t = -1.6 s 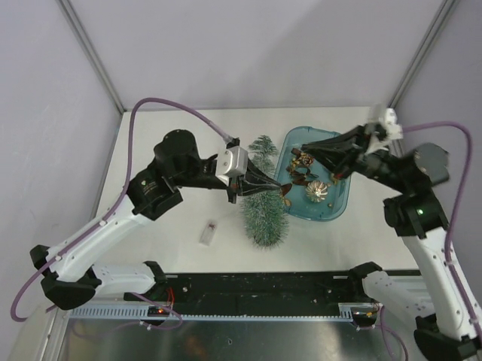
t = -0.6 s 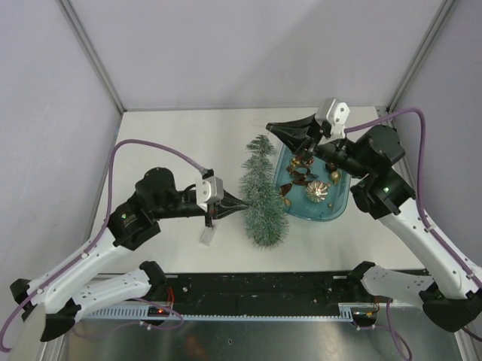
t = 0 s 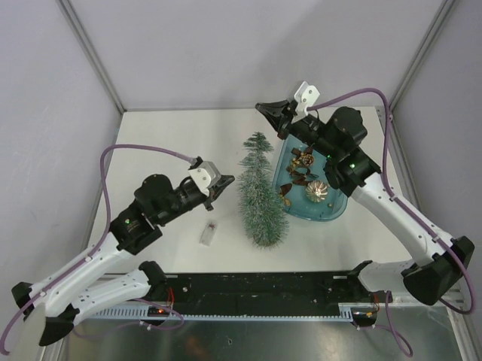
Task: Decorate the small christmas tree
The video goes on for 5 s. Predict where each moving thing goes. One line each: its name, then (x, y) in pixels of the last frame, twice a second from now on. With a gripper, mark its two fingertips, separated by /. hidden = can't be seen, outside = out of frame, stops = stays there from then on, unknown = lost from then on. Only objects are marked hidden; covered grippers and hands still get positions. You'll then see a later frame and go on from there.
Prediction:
small frosted green christmas tree: (262, 196) (263, 197) (263, 197) (264, 198) (264, 199) (263, 201) (266, 206) stops
robot's left gripper: (234, 177)/(234, 177) (232, 171)/(242, 184) (238, 175)/(251, 198) (245, 188)/(253, 210) (240, 188)/(248, 207) (238, 190)/(245, 207) (237, 193)/(244, 210) (238, 200)/(243, 218) (241, 212)/(243, 230) (238, 209)/(242, 227) (237, 207)/(241, 225)
robot's right gripper: (257, 104)/(257, 104) (269, 98)/(269, 98) (267, 118)/(267, 118) (292, 148)/(292, 148) (293, 191)/(293, 191) (294, 219)/(294, 219) (275, 245)/(275, 245) (262, 242)/(270, 237) (255, 251)/(266, 242) (266, 266)/(283, 255) (272, 269)/(293, 258)

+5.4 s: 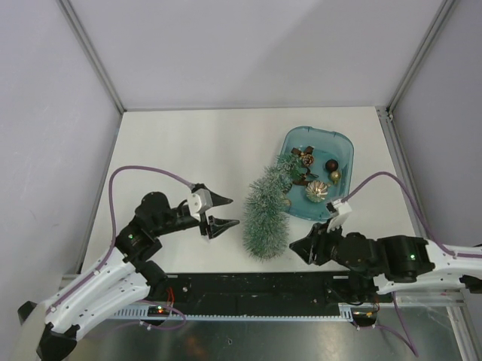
small frosted green christmas tree: (267, 209) (267, 209) (267, 209) (267, 209) (267, 209) (267, 209) (267, 209) (260, 203) (252, 197) stops
robot's left gripper: (233, 201)/(239, 220) (228, 190)/(239, 214) (218, 178)/(235, 200) (208, 165)/(227, 181) (227, 181)/(237, 203) (230, 180)/(239, 202) (230, 183)/(238, 206) (229, 184)/(237, 207) (226, 184)/(235, 208) (214, 176)/(228, 198) (183, 144)/(203, 149)
robot's right gripper: (290, 245)/(297, 242) (286, 247)/(288, 246) (313, 201)/(336, 200) (325, 184)/(341, 192) (296, 265)/(297, 266) (287, 262)/(288, 262) (278, 254)/(278, 254) (263, 244)/(263, 244) (266, 246)/(268, 246) (289, 216)/(308, 219) (309, 151)/(326, 159)

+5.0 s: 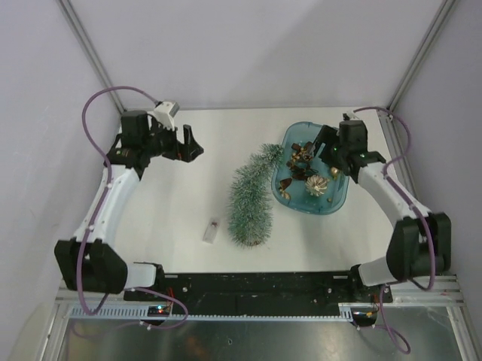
large ribbed gold bauble: (316, 185) (316, 185) (316, 185) (316, 185) (316, 184) (316, 178) (314, 176) (316, 190) (315, 195) (319, 187) (325, 145)
robot's left gripper: (182, 144)/(203, 149) (181, 160)/(201, 164) (182, 168)/(202, 172) (182, 169)/(202, 174) (181, 168)/(201, 173) (181, 168)/(201, 175) stops
robot's right gripper: (309, 151)/(326, 159) (307, 155)/(325, 161) (304, 174)/(329, 177) (302, 186)/(327, 187) (308, 188)/(326, 189) (326, 159)/(342, 163) (304, 171)/(329, 175) (306, 182)/(330, 184) (304, 190)/(327, 191) (309, 187)/(328, 189) (318, 135)/(338, 140)

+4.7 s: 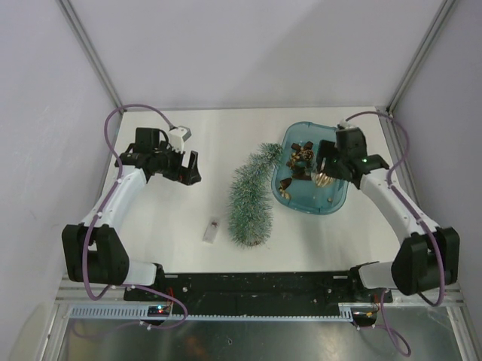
large ribbed gold bauble: (324, 175) (326, 118) (312, 105) (294, 114) (293, 119) (292, 124) (292, 126) (294, 126) (294, 127) (293, 129) (291, 133)
robot's left gripper: (181, 170)/(200, 178) (181, 170)/(200, 178) (183, 171)/(202, 180) (184, 171)/(202, 180) (184, 171)/(202, 180) (186, 163)/(204, 173) (217, 130)/(230, 150) (234, 130)/(241, 150) (247, 148)/(250, 163) (250, 158)/(251, 163) (251, 161)/(251, 161)
robot's right gripper: (314, 169)/(334, 173) (323, 101)/(342, 106) (312, 93)/(326, 95) (290, 109)/(304, 107) (285, 122)/(300, 119) (286, 123)/(301, 119) (287, 121)/(302, 117) (289, 122)/(303, 117) (289, 124)/(303, 118) (288, 125)/(302, 118) (283, 130)/(297, 122)

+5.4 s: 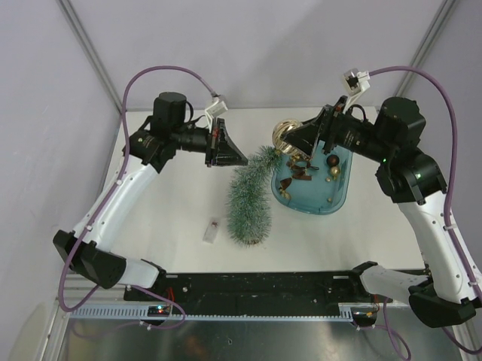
large ribbed gold bauble: (289, 137) (296, 146) (297, 149) (299, 154) (301, 162) stops
robot's left gripper: (248, 162)/(248, 162) (248, 163)/(248, 163) (247, 164)/(247, 164) (247, 164)/(247, 164) (247, 164)/(247, 164) (246, 165)/(246, 165) (243, 160)/(245, 169) (242, 156)/(245, 175) (230, 145)/(234, 163) (207, 132)/(219, 144) (223, 151)/(231, 159)
robot's right gripper: (283, 135)/(297, 126) (290, 145)/(304, 136) (291, 147)/(306, 139) (292, 148)/(307, 139) (293, 151)/(312, 144) (306, 141)/(328, 137) (312, 134)/(335, 133) (312, 133)/(335, 133) (326, 123)/(349, 129) (311, 141)/(332, 147) (303, 174)/(323, 180)

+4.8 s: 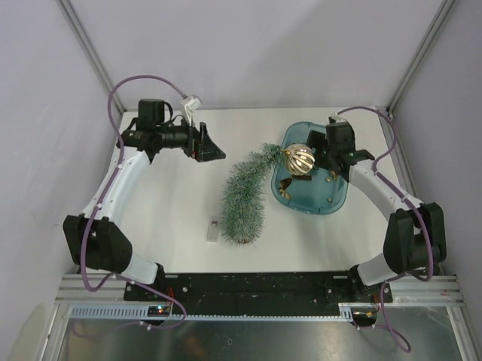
robot's left gripper: (214, 146)/(225, 155) (230, 156)/(234, 163) (238, 161)/(238, 168) (238, 167)/(238, 170) (236, 172)/(236, 172) (235, 173)/(235, 174) (235, 173)/(234, 178) (225, 164)/(224, 175) (229, 155)/(229, 162) (241, 160)/(239, 164) (239, 164)/(239, 164)
robot's right gripper: (302, 157)/(323, 163) (319, 168)/(338, 176) (285, 199)/(302, 201) (270, 231)/(286, 230) (267, 230)/(280, 231) (262, 220)/(269, 223) (259, 218)/(262, 220) (259, 213)/(260, 214) stops

